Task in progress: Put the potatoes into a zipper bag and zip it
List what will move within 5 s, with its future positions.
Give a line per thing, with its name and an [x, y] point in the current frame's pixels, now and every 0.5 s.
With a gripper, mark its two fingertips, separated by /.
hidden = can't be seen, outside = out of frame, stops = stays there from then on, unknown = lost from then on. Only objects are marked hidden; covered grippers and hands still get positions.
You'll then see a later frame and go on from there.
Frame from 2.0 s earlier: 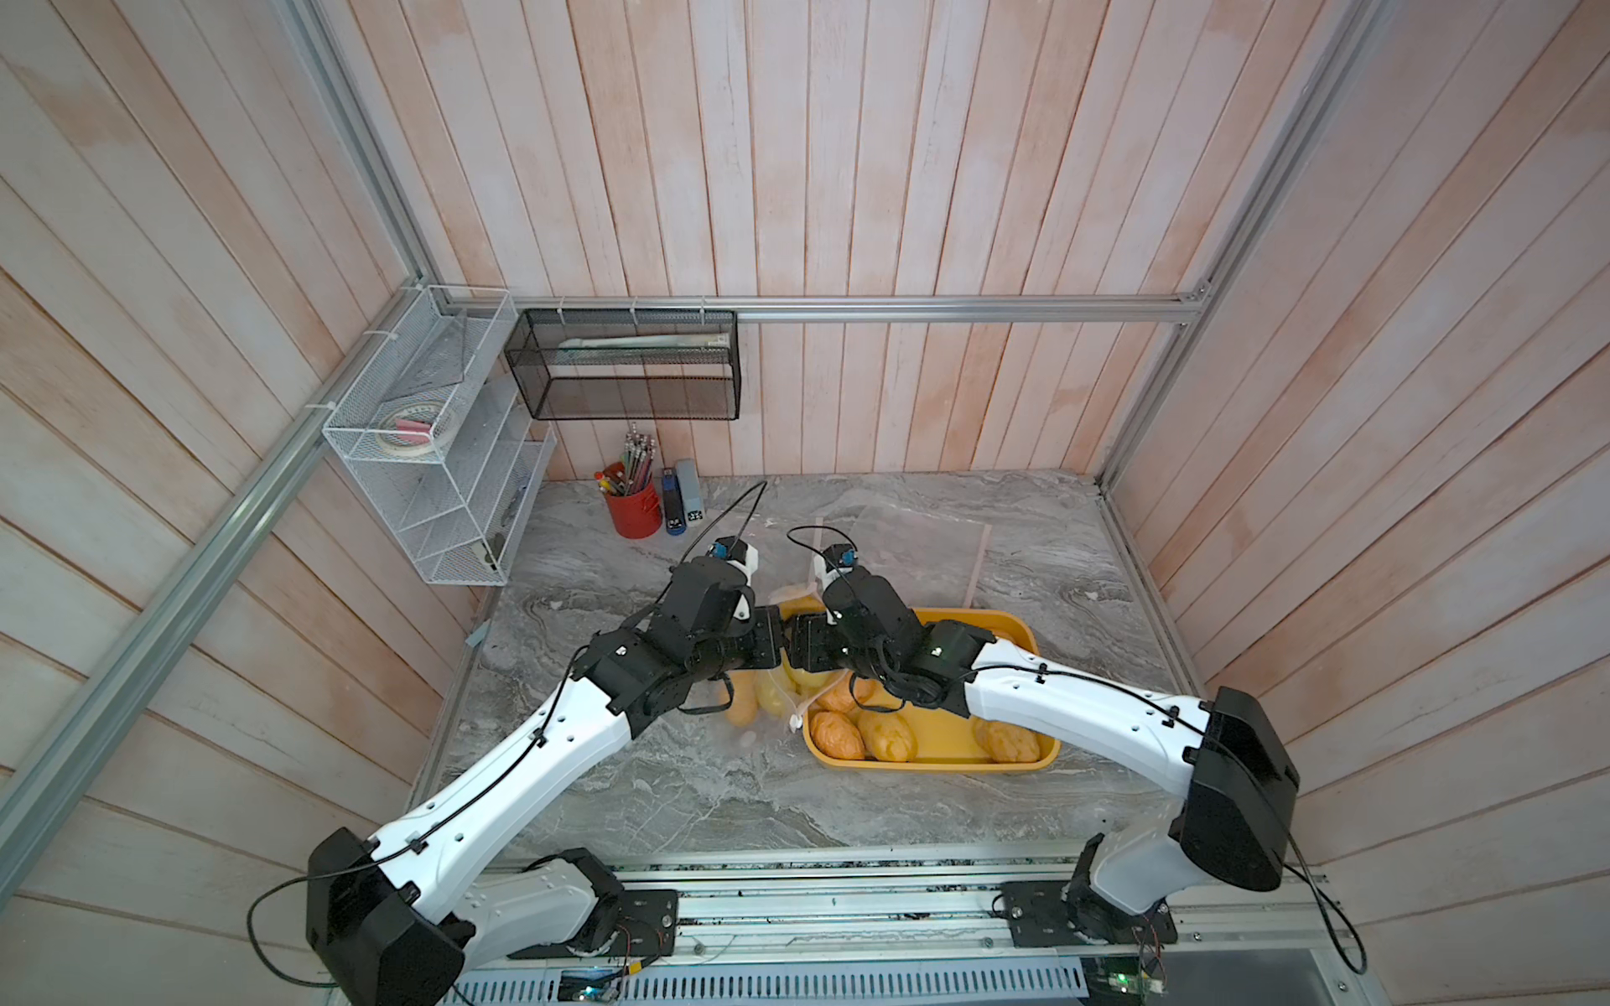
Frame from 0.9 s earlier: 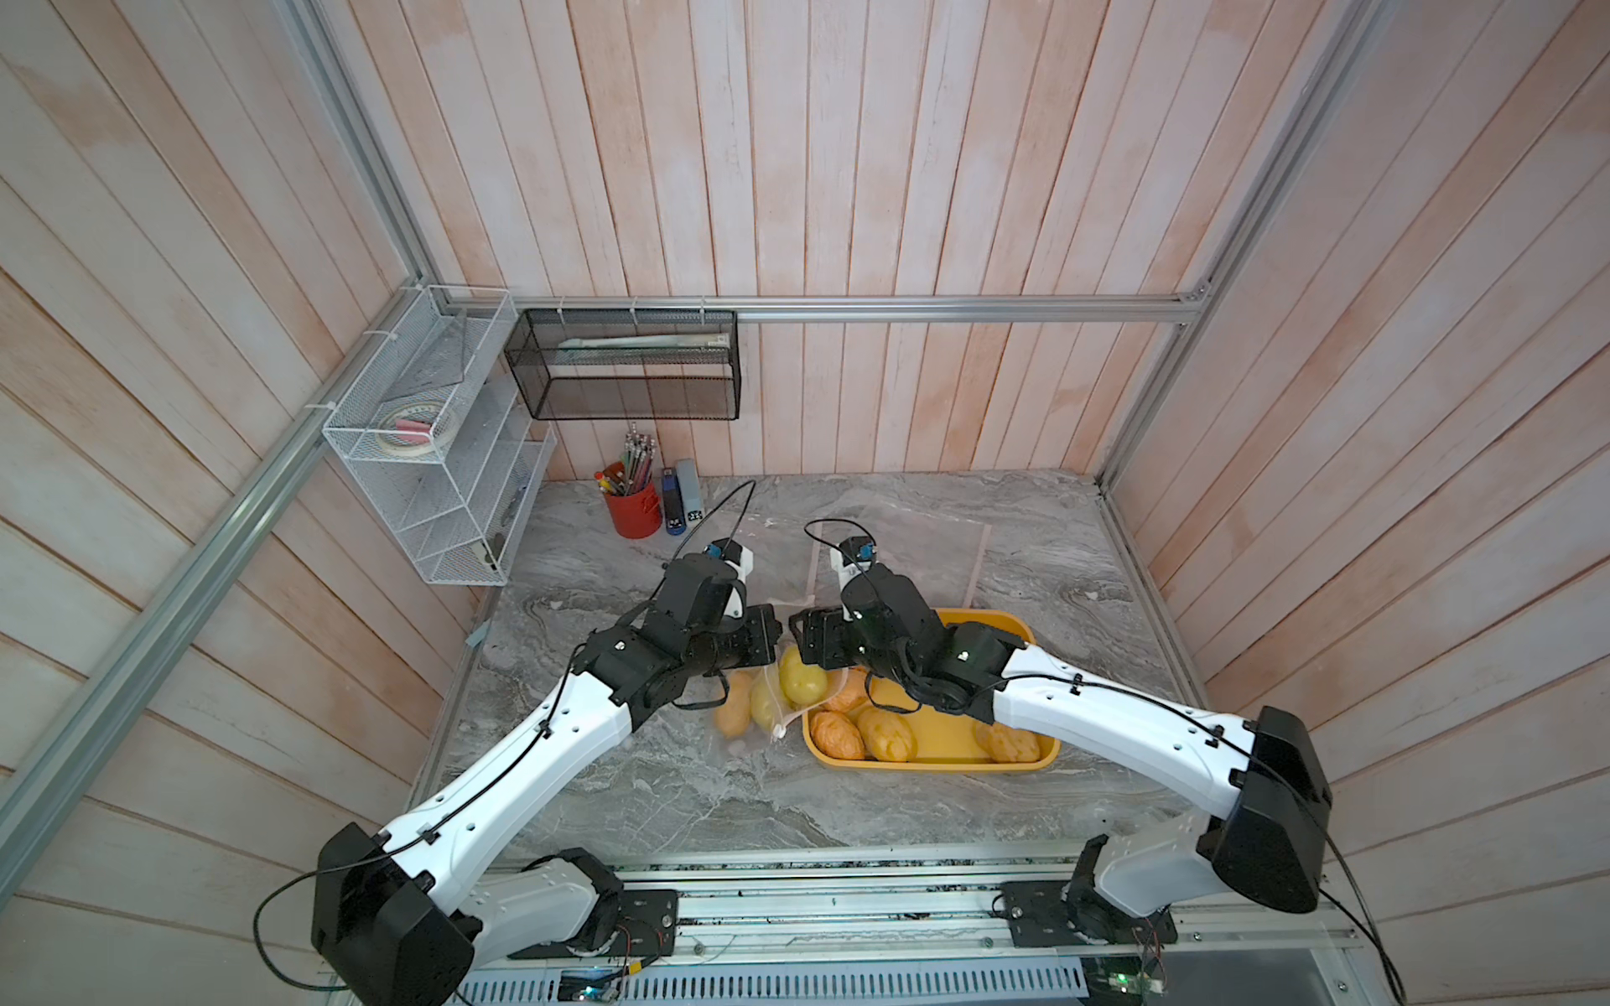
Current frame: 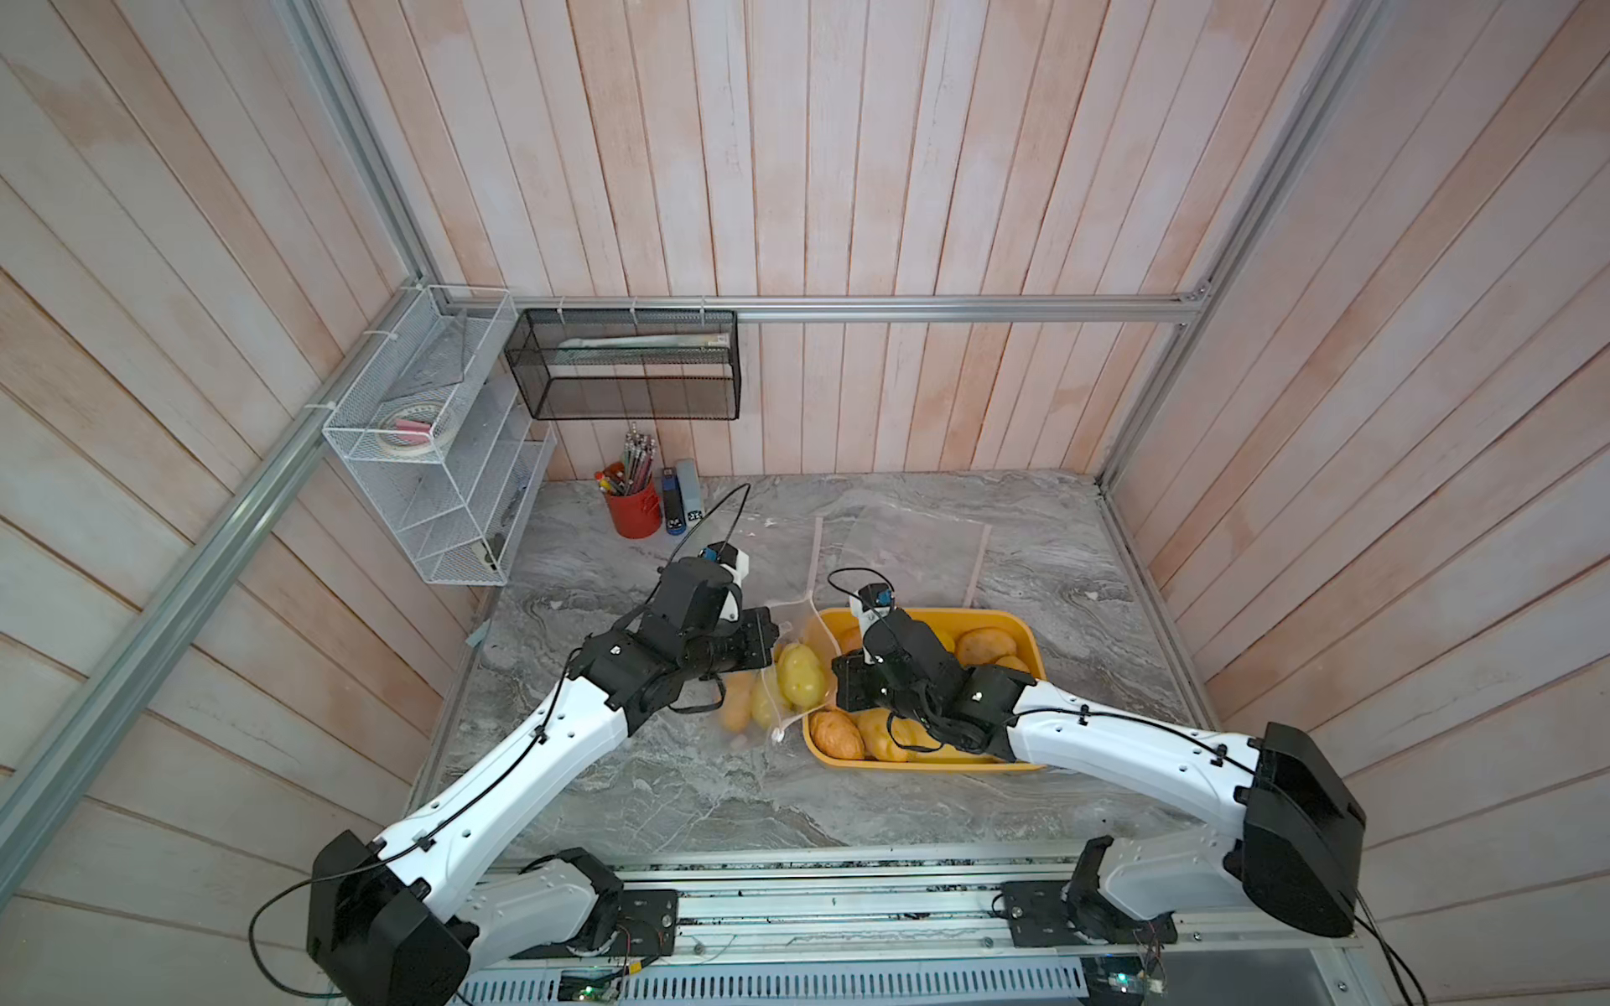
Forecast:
clear zipper bag with potatoes: [772, 677] [777, 655] [755, 640] [752, 638] [750, 639] [746, 638] [742, 636] [742, 636] [744, 638] stops
robot's left gripper: [778, 633]/[778, 633] [778, 643]/[779, 642] [720, 626]/[720, 625] [719, 627]/[720, 627] [718, 624]/[718, 624] [717, 624]/[717, 624] [716, 624]/[717, 623] [715, 623]/[715, 622] [703, 634]/[725, 618] [771, 656]/[805, 644] [751, 666]/[784, 649]
robot's right gripper: [834, 663]/[835, 663] [806, 613]/[807, 613] [790, 623]/[817, 612] [824, 694]/[855, 666] [786, 721]/[804, 694] [769, 696]/[784, 675] [767, 689]/[776, 675] [770, 680]/[776, 672] stops

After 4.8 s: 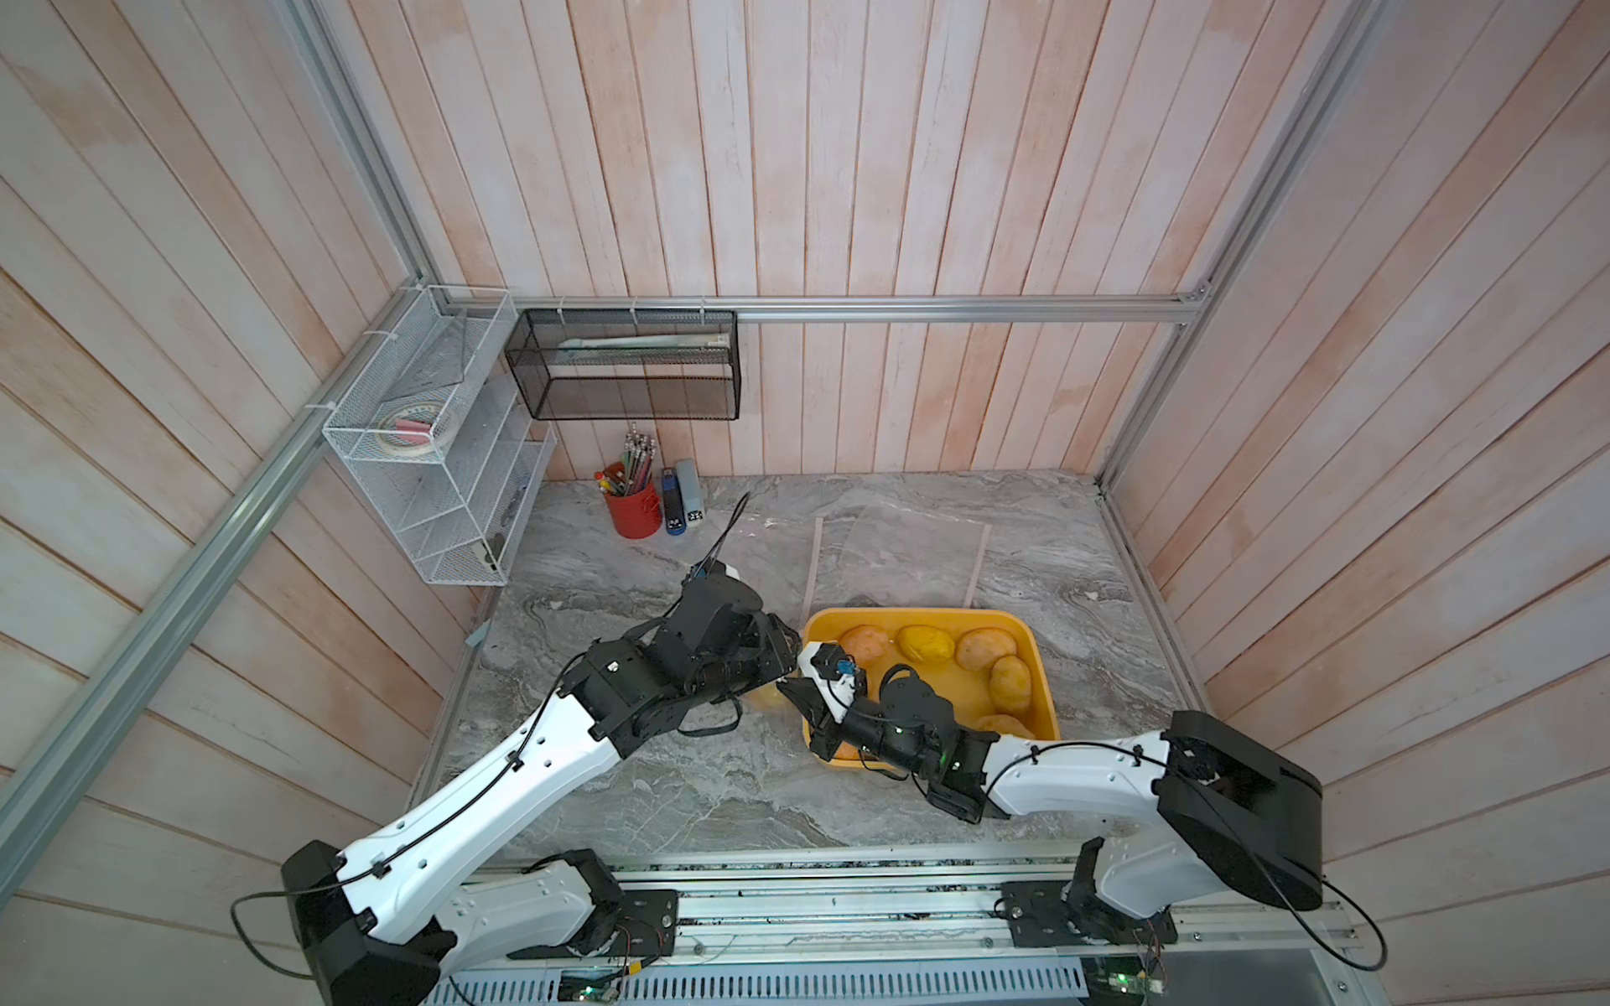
clear zipper bag with potatoes: [752, 651] [745, 641] [745, 644] [750, 649] [750, 651] [722, 644] [720, 639] [717, 639] [718, 642] [716, 651] [701, 675]
robot's left gripper: [767, 656]/[800, 641] [747, 676]/[780, 657] [776, 675]/[786, 670] [766, 669]/[786, 656] [774, 662]/[778, 660] [706, 628]/[710, 624] [709, 625]/[713, 621] [719, 627]/[723, 624] [719, 627]/[722, 624] [713, 628]/[717, 625] [645, 622]/[649, 618]
robot's right gripper: [777, 684]/[778, 683] [778, 679]/[778, 678] [778, 677]/[778, 676] [776, 678]/[777, 678] [776, 677]/[777, 676] [777, 677]/[778, 676] [721, 673]/[749, 639] [700, 644]/[726, 616] [713, 634]/[716, 631] [730, 651]/[731, 650] [750, 692]/[751, 691]

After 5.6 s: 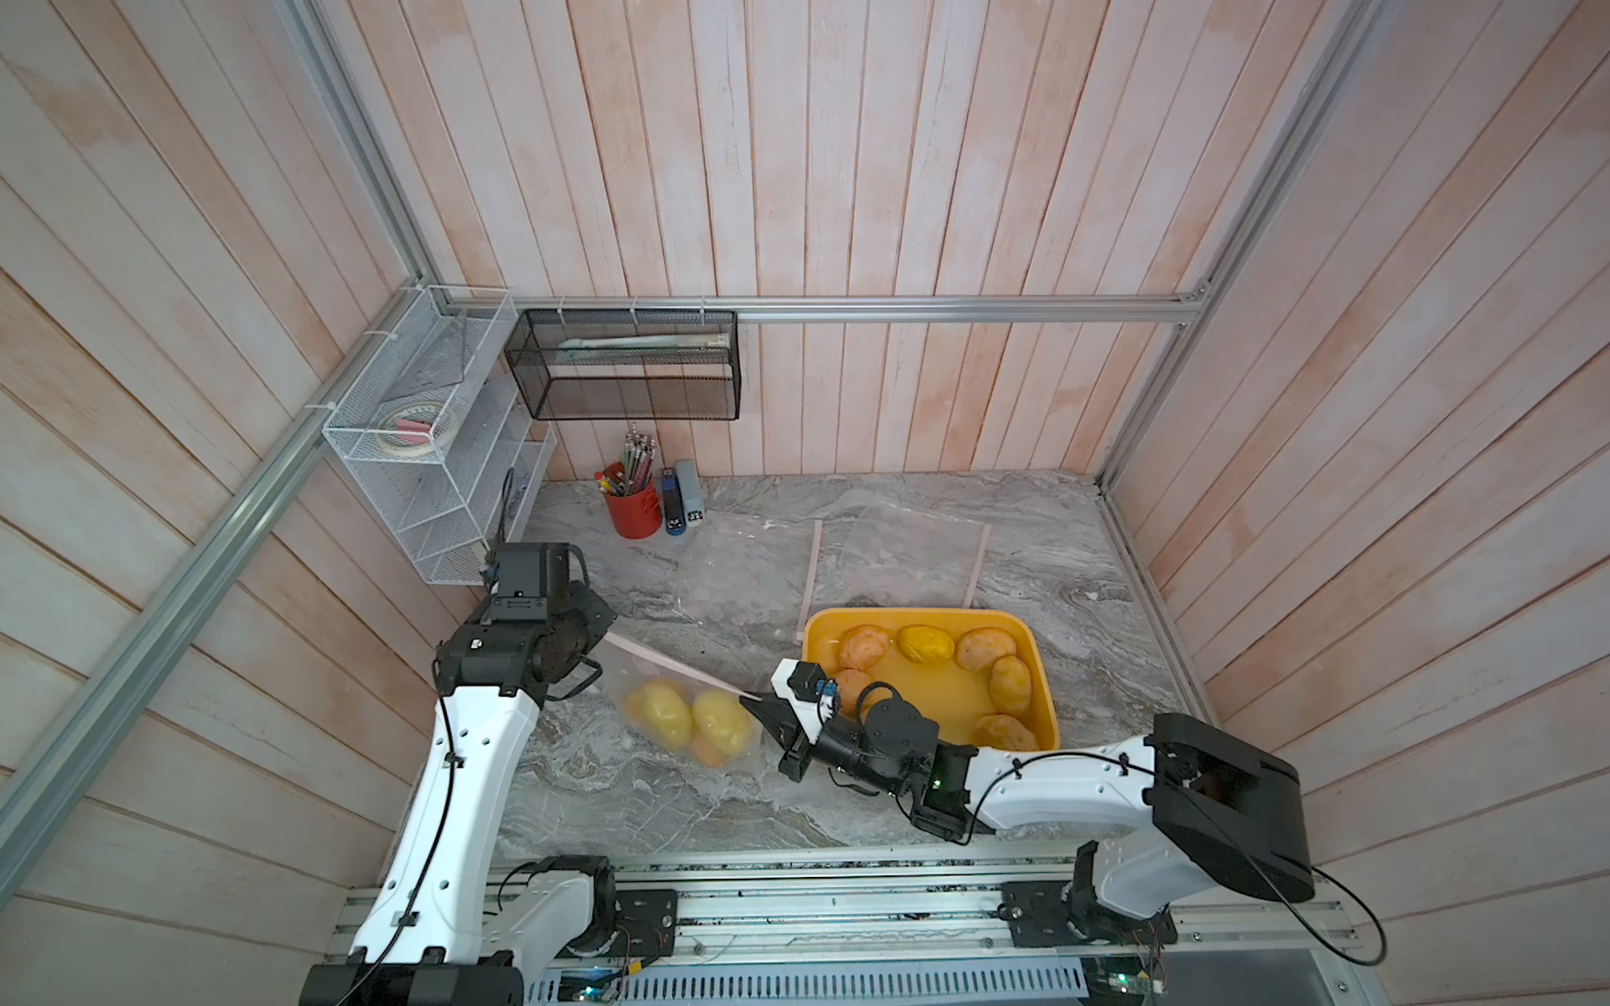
clear zipper bag with potatoes: [682, 704] [656, 681] [629, 658] [617, 649] stops
robot's left gripper: [586, 622]/[589, 618] [517, 588]/[520, 583] [533, 591]/[536, 586] [527, 594]/[561, 545] [615, 574]/[654, 541] [635, 569]/[679, 540] [629, 571]/[673, 542] [628, 572]/[672, 543] [638, 563]/[679, 538] [712, 570]/[757, 560] [763, 590]/[811, 593]
robot's right gripper: [740, 699]/[741, 698] [686, 617]/[687, 616] [685, 613]/[686, 613] [721, 567]/[754, 555] [839, 513]/[872, 515] [818, 546]/[846, 547] [801, 540]/[825, 541] [804, 546]/[805, 546] [809, 542]/[810, 542] [821, 533]/[822, 534] [798, 552]/[798, 552]

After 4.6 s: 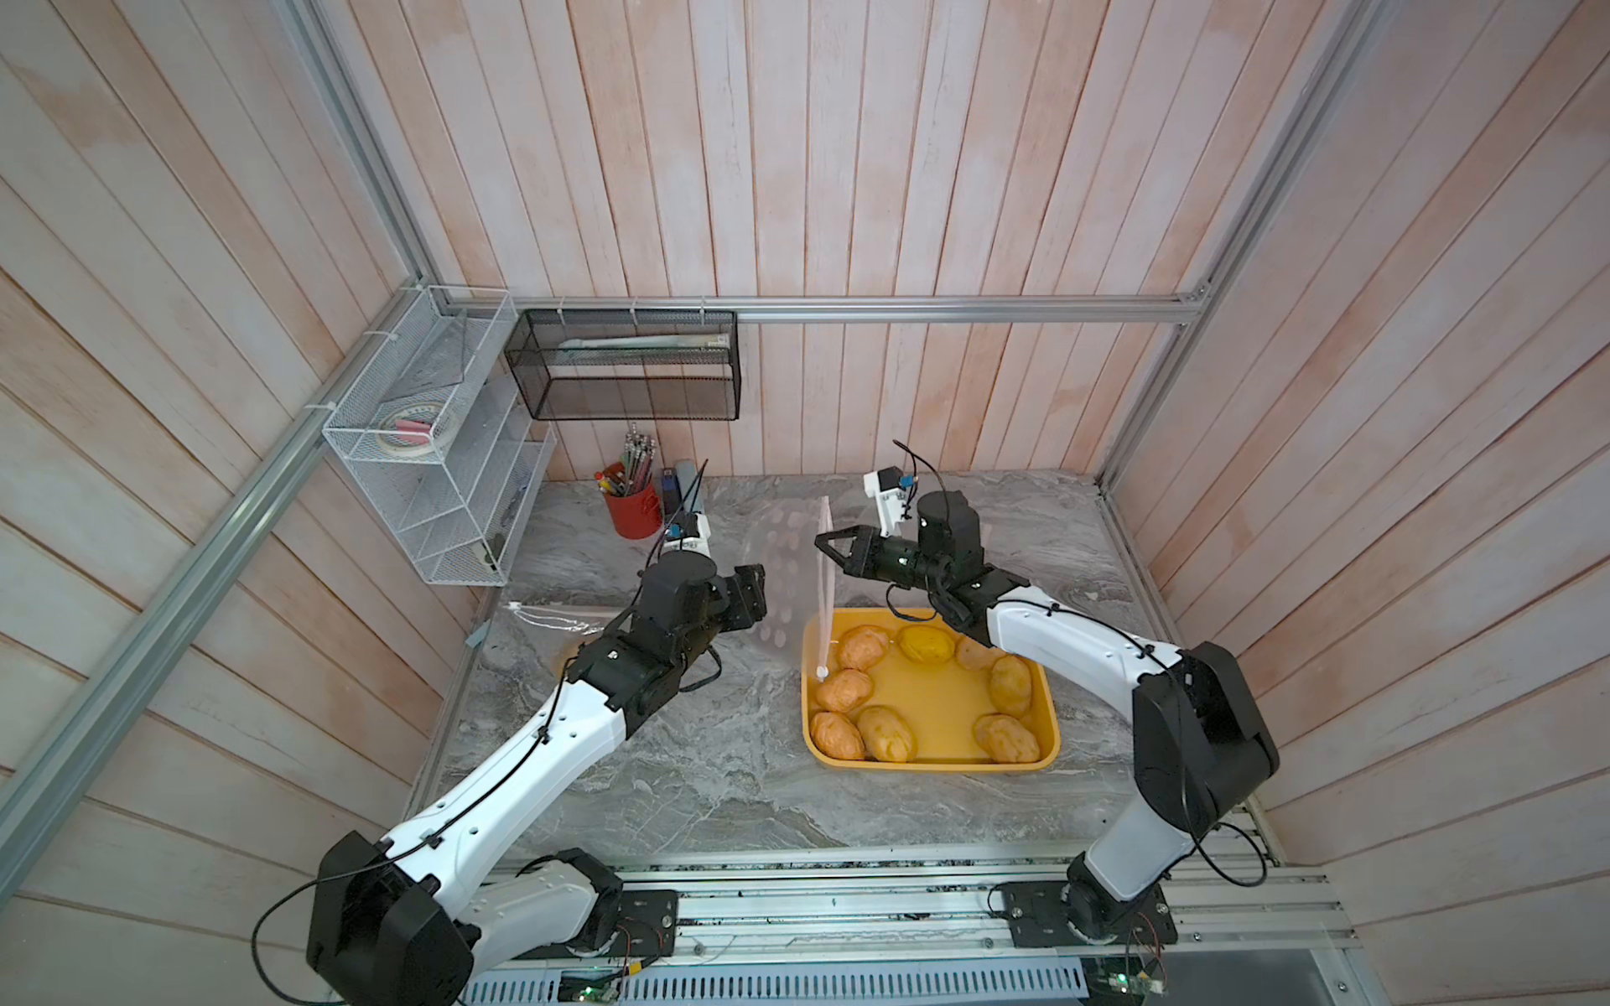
clear zipper bag: [777, 586] [767, 594] [760, 601] [753, 605] [747, 609] stops
robot's left gripper: [719, 579]/[764, 571] [764, 593]/[811, 596] [766, 592]/[804, 594] [776, 593]/[795, 594] [785, 595]/[786, 595] [780, 598]/[781, 598] [776, 597]/[776, 597] [775, 598]/[776, 598] [776, 598]/[776, 598] [775, 597]/[776, 597] [759, 589]/[760, 589]
robot's right gripper: [816, 540]/[816, 541] [794, 554]/[794, 554] [791, 554]/[791, 554] [792, 557]/[792, 558] [784, 567]/[786, 567] [820, 559]/[836, 560] [778, 592]/[799, 591] [791, 580]/[822, 578] [787, 590]/[813, 588] [785, 600]/[811, 598] [788, 609]/[798, 609]

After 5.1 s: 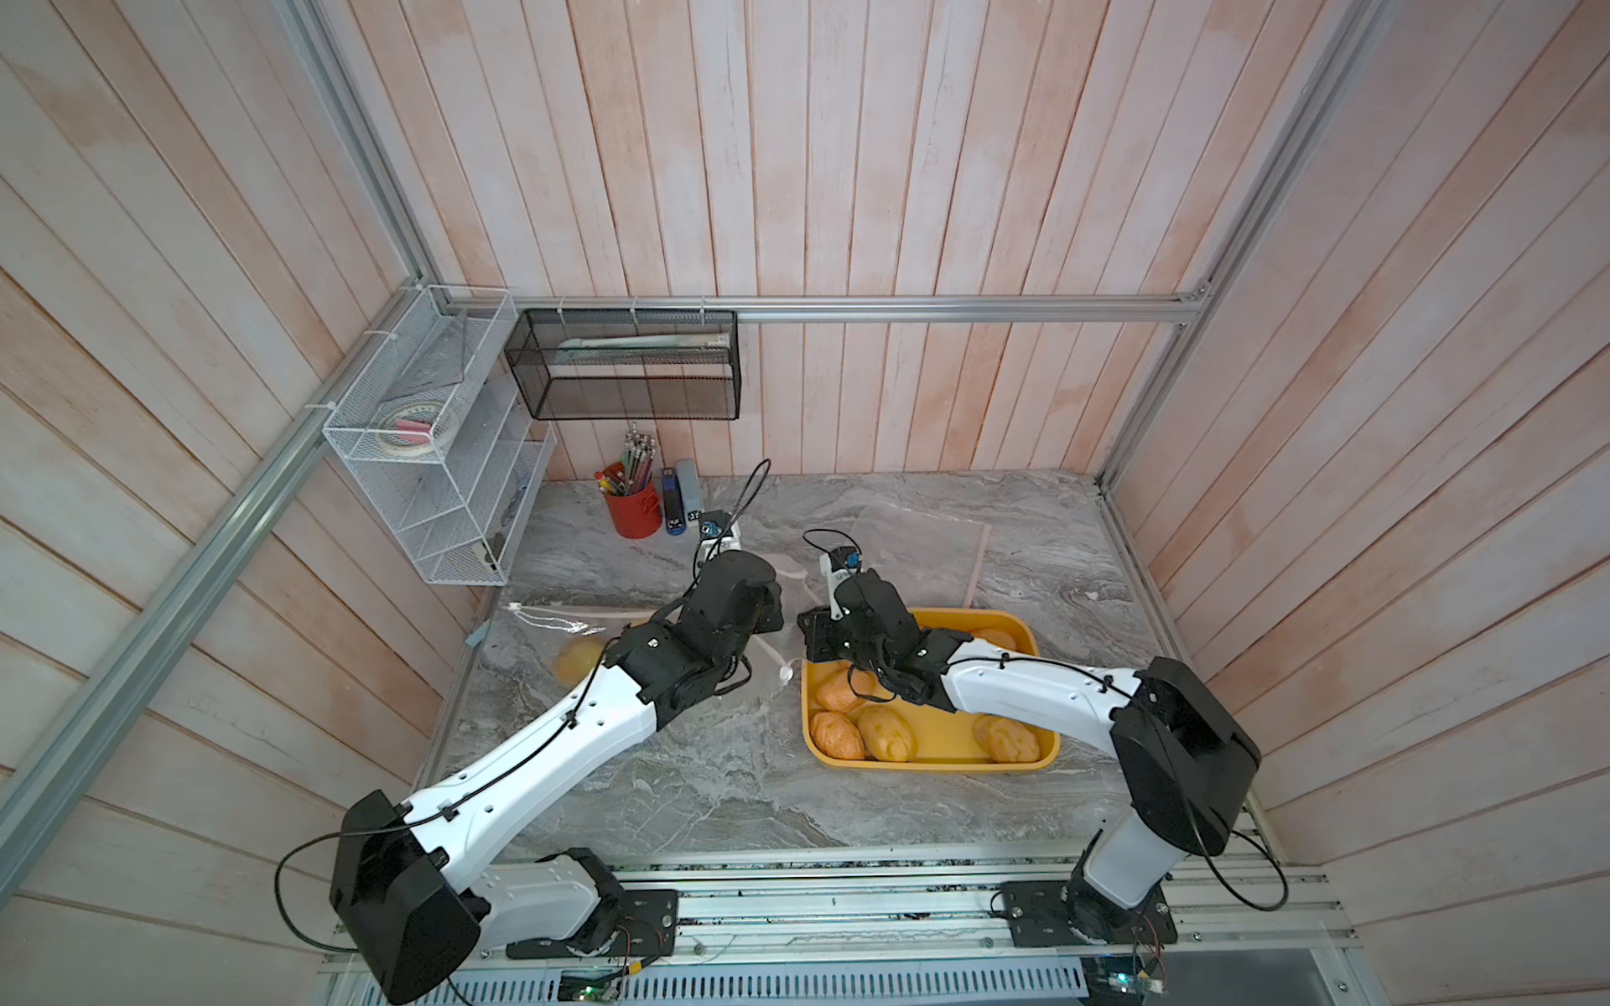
yellowish potato: [885, 734] [885, 734] [885, 734] [885, 734] [885, 734] [882, 730] [881, 716] [877, 671] [848, 605] [811, 578] [809, 595]
robot's left gripper: [753, 577]/[753, 577] [747, 587]/[748, 587] [753, 605]/[753, 605] [748, 608]/[749, 608] [748, 608]/[749, 608] [750, 607]/[751, 607] [752, 604]/[753, 603] [764, 603]/[765, 603] stops
robot's right gripper: [798, 619]/[806, 618] [814, 630]/[824, 628] [800, 636]/[827, 630] [818, 635]/[868, 624] [890, 693]/[938, 690] [877, 736]/[922, 728] [868, 734]/[900, 727] [880, 695]/[912, 690] [833, 603]/[863, 598] [799, 593]/[826, 590] [799, 605]/[827, 603]

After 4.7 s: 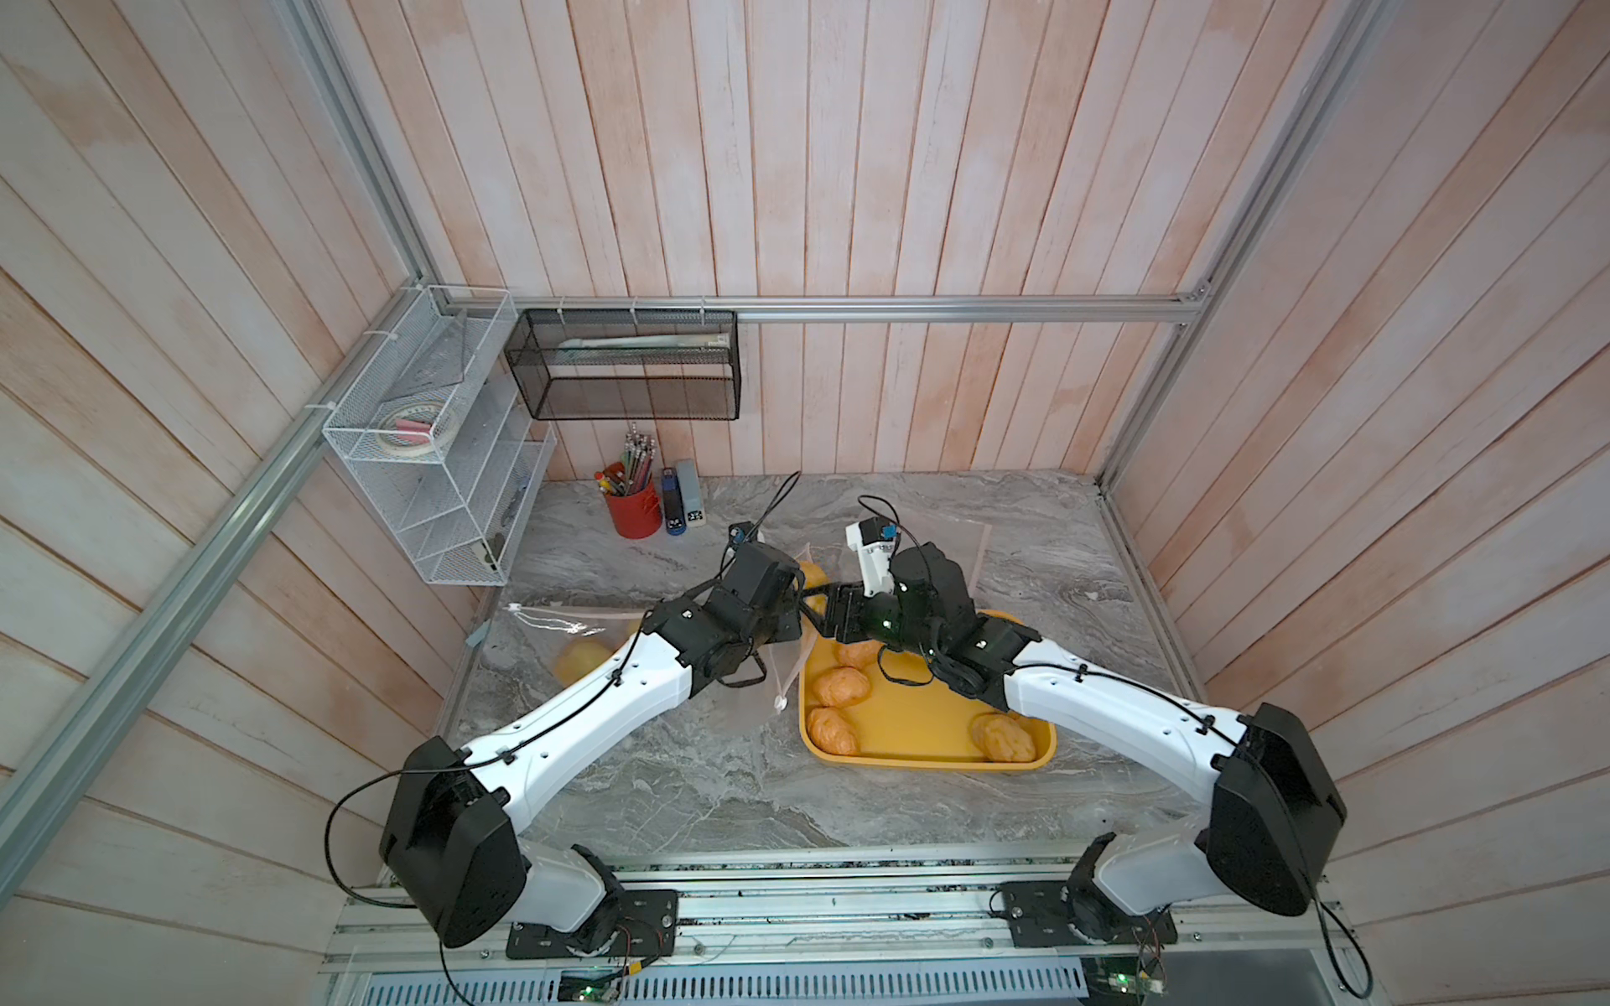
yellowish potato: [808, 586] [810, 601] [805, 599] [795, 611] [792, 609] [767, 644] stops
orange-brown potato: [843, 687] [843, 687] [843, 687] [843, 687] [843, 687] [843, 687] [843, 687] [843, 687] [845, 680] [852, 664] [858, 648]
robot's right gripper: [796, 597]/[823, 595] [801, 612]/[832, 610] [792, 618]/[827, 609] [772, 634]/[803, 620] [783, 625]/[818, 609] [771, 628]/[820, 604] [827, 601]/[869, 588] [860, 645]/[902, 640] [840, 688]/[879, 686] [835, 684]/[858, 683] [842, 664]/[865, 663]

